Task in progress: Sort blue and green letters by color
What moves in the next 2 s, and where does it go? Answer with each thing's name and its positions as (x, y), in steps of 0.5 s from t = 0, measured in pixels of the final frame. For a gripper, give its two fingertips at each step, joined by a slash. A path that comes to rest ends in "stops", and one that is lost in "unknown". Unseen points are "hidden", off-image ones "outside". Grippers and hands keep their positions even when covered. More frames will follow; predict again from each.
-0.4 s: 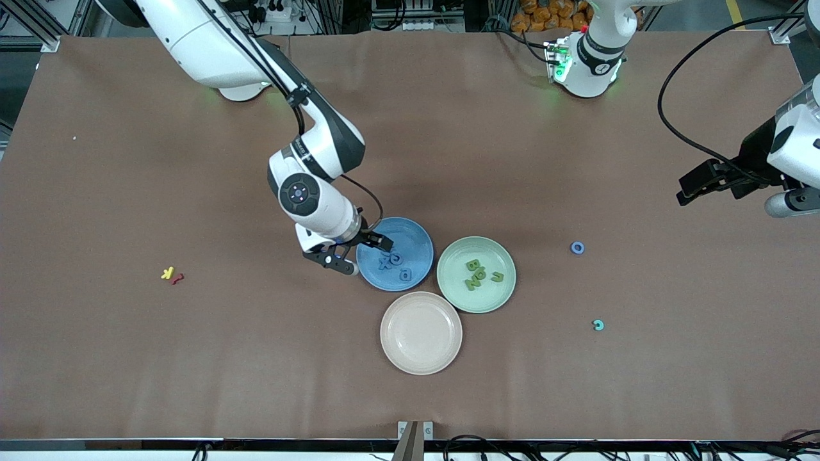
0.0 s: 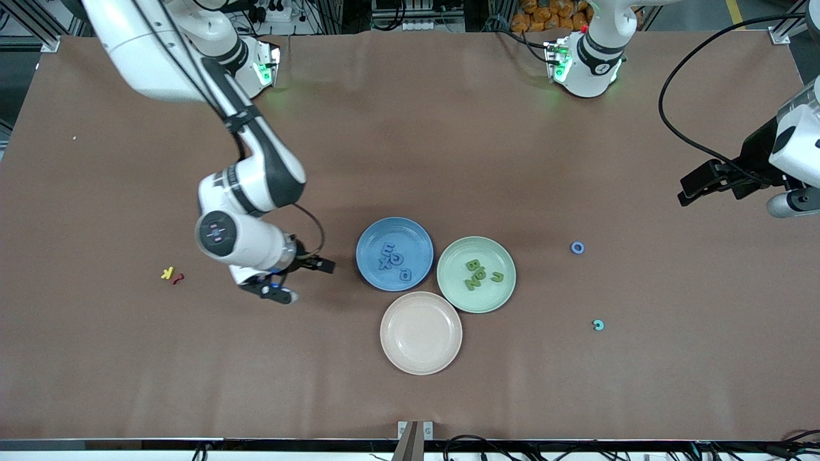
robot's right gripper: (298, 256)/(330, 266) (239, 263)/(273, 269) (210, 228)/(247, 234) (163, 207)/(205, 209) (123, 200)/(169, 200)

